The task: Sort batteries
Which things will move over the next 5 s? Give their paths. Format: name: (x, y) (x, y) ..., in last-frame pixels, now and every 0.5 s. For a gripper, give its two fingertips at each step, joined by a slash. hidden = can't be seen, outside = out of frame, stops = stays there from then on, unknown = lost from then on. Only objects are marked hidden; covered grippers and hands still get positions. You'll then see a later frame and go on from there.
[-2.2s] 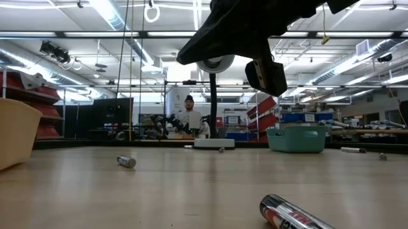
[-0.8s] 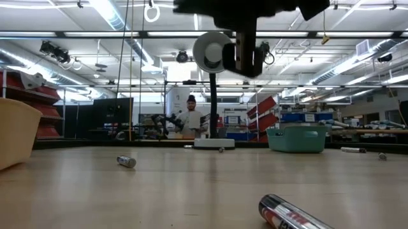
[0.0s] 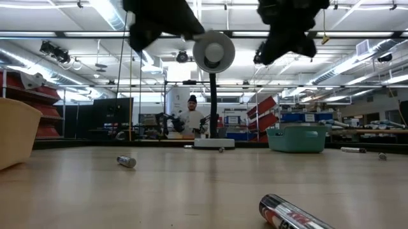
robot's left gripper: (198, 37)/(200, 34) (264, 63)/(265, 61) (284, 92)/(285, 90) (295, 107)/(296, 104) (288, 116)/(293, 110) (285, 64)/(287, 59) (256, 27)/(256, 26) (218, 26)/(218, 25) (215, 28)/(215, 27) (214, 32)/(214, 31) (212, 39)/(212, 38)
robot's right gripper: (264, 61)/(265, 63) (325, 66)/(326, 67) (333, 65)/(333, 65) (344, 69)/(345, 70) (348, 70)/(352, 71) (366, 108)/(372, 106) (353, 110)/(359, 109) (356, 111)/(363, 111) (354, 125)/(362, 125) (346, 137)/(352, 137) (345, 150)/(352, 150)

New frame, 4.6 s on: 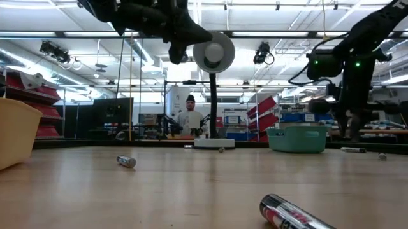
silver battery: (350, 149) (350, 149) (349, 149) (333, 130) hidden hidden hidden hidden hidden hidden hidden
robot's left gripper: (212, 37)/(212, 36) (212, 41)/(212, 40) (212, 40)/(212, 39) (213, 37)/(213, 36) (208, 46)/(209, 46) (210, 55)/(210, 55) (207, 64)/(207, 63) (203, 71)/(204, 71) (203, 72)/(203, 72) (205, 71)/(205, 70) (199, 79)/(200, 79)
robot's right gripper: (344, 137)/(350, 137) (345, 152)/(351, 151) (347, 152)/(348, 152) (333, 132)/(334, 132) (307, 112)/(307, 113) (298, 114)/(303, 117) (305, 110)/(314, 116) (368, 116)/(380, 117) (358, 120)/(373, 120) (345, 134)/(360, 136) (355, 152)/(368, 154)

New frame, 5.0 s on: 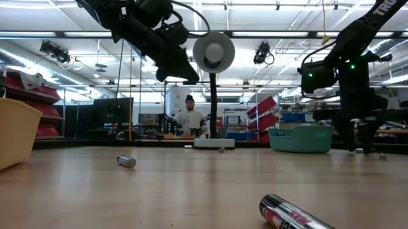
silver and black battery: (363, 151) (364, 151) (370, 151) (375, 151) (378, 151) (371, 151) (381, 152) (389, 153) (395, 153) stops
silver and black battery: (221, 149) (221, 149) (221, 149) (221, 149) (221, 149) (221, 149) (221, 149) (221, 149) (221, 149) (219, 149) (213, 149)
robot's left gripper: (199, 79)/(200, 79) (198, 81)/(198, 81) (198, 79)/(199, 78) (198, 97)/(198, 97) (204, 114)/(204, 113) (213, 99)/(213, 99) (220, 89)/(221, 88) (220, 125)/(223, 120) (211, 145)/(226, 141) (214, 154)/(223, 152) (209, 158)/(210, 158)
robot's right gripper: (355, 152)/(368, 154) (348, 141)/(359, 144) (367, 150)/(379, 152) (369, 151)/(381, 154) (380, 153)/(382, 153) (372, 151)/(373, 151) (326, 110)/(326, 110) (295, 94)/(297, 96) (294, 81)/(296, 82) (297, 83)/(298, 83) (297, 83)/(297, 84)

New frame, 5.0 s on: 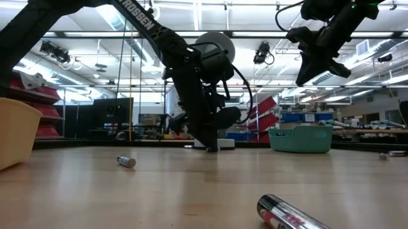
silver and black battery: (213, 149) (249, 130) (286, 110) (300, 94) hidden hidden hidden hidden hidden hidden hidden
silver and black battery: (189, 147) (189, 147) (189, 147) (189, 147) (189, 147) (189, 147) (189, 147) (189, 147) (179, 147) (164, 148) (148, 149)
robot's left gripper: (209, 158)/(210, 158) (258, 118)/(260, 117) (291, 109)/(293, 108) (299, 94)/(300, 93) (291, 111)/(299, 103) (270, 98)/(277, 91) (197, 128)/(200, 127) (179, 133)/(179, 135) (186, 135)/(186, 136) (188, 146)/(187, 147) (181, 148)/(181, 148)
robot's right gripper: (297, 83)/(297, 84) (301, 69)/(301, 69) (309, 50)/(309, 50) (306, 44)/(306, 44) (307, 45)/(307, 45) (309, 49)/(309, 49) (313, 53)/(313, 53) (310, 60)/(310, 60) (305, 65)/(305, 66) stops

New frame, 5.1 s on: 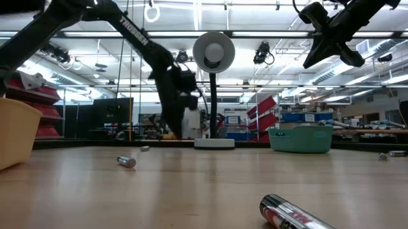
silver and black battery: (145, 149) (158, 149) (171, 149) (184, 149) (197, 149) (197, 149) (196, 149) (195, 149) (194, 149) (188, 150) (186, 150)
robot's left gripper: (180, 141)/(180, 141) (162, 135)/(165, 133) (167, 141)/(176, 140) (179, 142)/(198, 139) (182, 150)/(200, 146) (183, 153)/(198, 151) (187, 154)/(202, 150) (188, 151)/(203, 148) (182, 152)/(197, 150) (184, 153)/(198, 151) (178, 157)/(181, 157)
robot's right gripper: (304, 66)/(304, 66) (303, 70)/(303, 71) (302, 75)/(302, 75) stops

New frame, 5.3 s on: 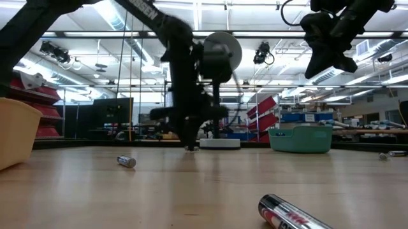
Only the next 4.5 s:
silver and black battery: (191, 149) (255, 106) (280, 98) (285, 107) hidden hidden hidden hidden hidden hidden
silver and black battery: (382, 156) (382, 156) (382, 156) (382, 156) (382, 156) (382, 156) (382, 156) (376, 156) (366, 155) (355, 154)
robot's left gripper: (187, 150)/(190, 150) (263, 105)/(265, 104) (276, 110)/(278, 109) (280, 111)/(282, 110) (292, 115)/(296, 114) (282, 107)/(291, 102) (267, 78)/(273, 74) (262, 83)/(266, 79) (255, 87)/(257, 83) (249, 90)/(251, 86)
robot's right gripper: (306, 76)/(306, 76) (348, 89)/(348, 89) (365, 87)/(365, 87) (395, 114)/(396, 114) (391, 113)/(393, 113) (378, 116)/(383, 116) (347, 121)/(355, 122) (370, 140)/(381, 142) (386, 148)/(402, 150) (377, 155)/(393, 158)

